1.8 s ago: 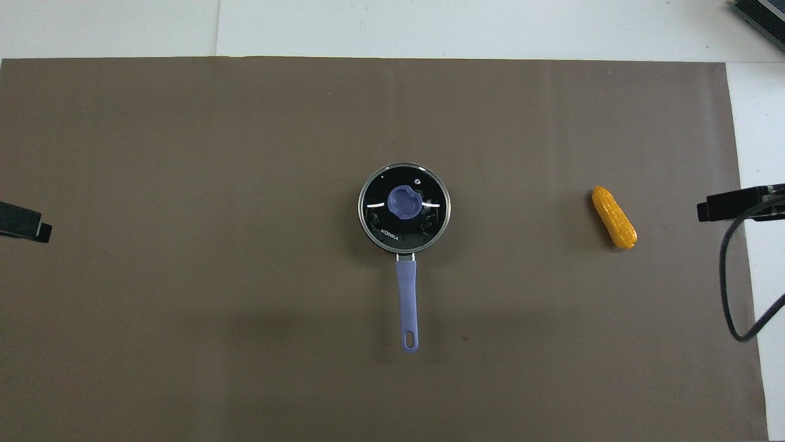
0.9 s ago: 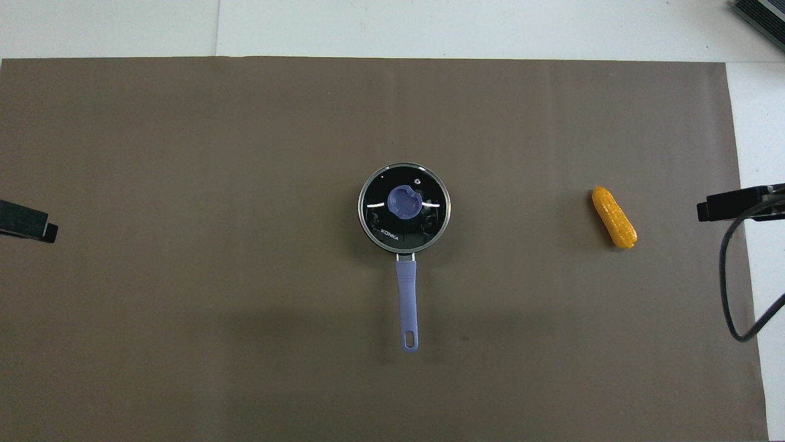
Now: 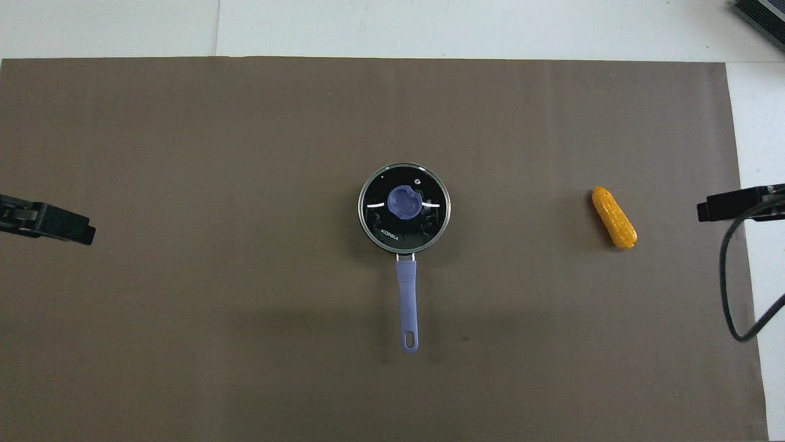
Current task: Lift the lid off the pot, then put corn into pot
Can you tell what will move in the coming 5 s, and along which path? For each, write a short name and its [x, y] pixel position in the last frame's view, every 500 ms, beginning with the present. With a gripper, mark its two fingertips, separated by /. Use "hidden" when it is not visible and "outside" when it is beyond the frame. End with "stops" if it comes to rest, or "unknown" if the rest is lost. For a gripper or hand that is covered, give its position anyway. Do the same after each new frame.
robot's left gripper: [85, 234]/[14, 224] [176, 232]/[105, 221] [257, 227]/[190, 220] [321, 202]/[260, 204] [373, 196]/[320, 202] [397, 184]/[347, 194] [416, 184]/[368, 195] [424, 188]/[378, 197] [420, 193]/[374, 202] [426, 199]/[381, 211] [423, 200]/[382, 211]
robot's right gripper: [776, 209]/[706, 212] [777, 209]/[706, 212] [776, 209]/[706, 212] [776, 209]/[706, 212] [776, 209]/[706, 212] [776, 209]/[706, 212] [776, 209]/[706, 212] [776, 209]/[706, 212] [777, 209]/[706, 212] outside/[727, 234] [717, 197]/[660, 203]

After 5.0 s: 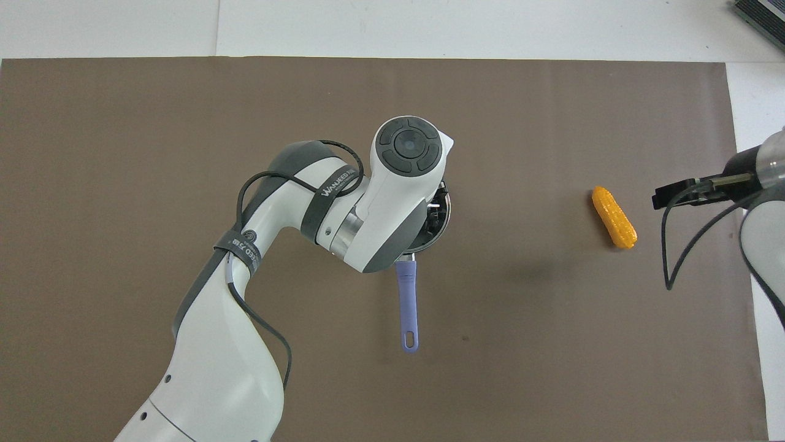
glass lid with blue knob: [404, 209] [404, 209] [404, 209] [404, 209] [404, 208] [405, 207] [399, 202] [328, 177] [241, 153] [173, 151] [125, 157]
yellow corn cob: [614, 217] [614, 217] [614, 217] [614, 217] [620, 211] [636, 190] [639, 180] [586, 182] [485, 176] [425, 186] [399, 198]
robot's left gripper: [422, 200]/[383, 211] [423, 198]/[385, 208] [421, 199]/[386, 209] [422, 198]/[387, 208] [420, 198]/[389, 207] [422, 196]/[390, 205] [416, 193]/[381, 203] [341, 164]/[301, 172] [251, 142]/[210, 144] [170, 140]/[129, 139] [129, 150]/[88, 147]
robot's right gripper: [713, 196]/[657, 202] [666, 195]/[621, 208] [650, 206]/[610, 223] [634, 209]/[599, 228] [619, 213]/[605, 221] [639, 188]/[622, 194] [647, 183]/[627, 186] [592, 185]/[571, 185] [489, 179]/[469, 175] [417, 185]/[398, 181] [409, 201]/[391, 198]

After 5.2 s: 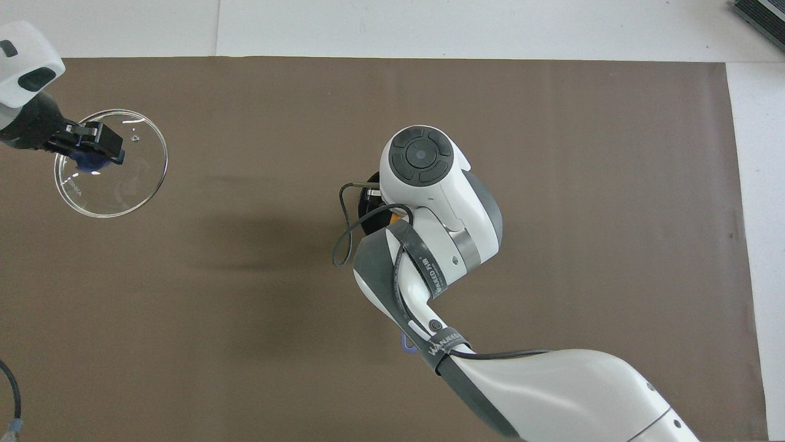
glass lid with blue knob: [112, 163] [90, 179] [104, 200] [130, 222] [154, 243] stops
robot's left gripper: [117, 156]/[77, 152] [94, 171]/[54, 168] [106, 197]/[70, 195] [131, 210]/[98, 208] [160, 243]/[130, 240] [154, 230]/[108, 228] [117, 205]/[62, 203] [92, 202]/[31, 197] [64, 208]/outside [63, 217]/outside [58, 228]/outside
robot's right gripper: [413, 206]/[395, 203] [411, 214]/[393, 211] [412, 217]/[391, 214] [420, 216]/[384, 210] [475, 177]/[426, 167] [583, 172]/[527, 164] [704, 190]/[641, 184] outside/[725, 201] outside/[722, 219] stops

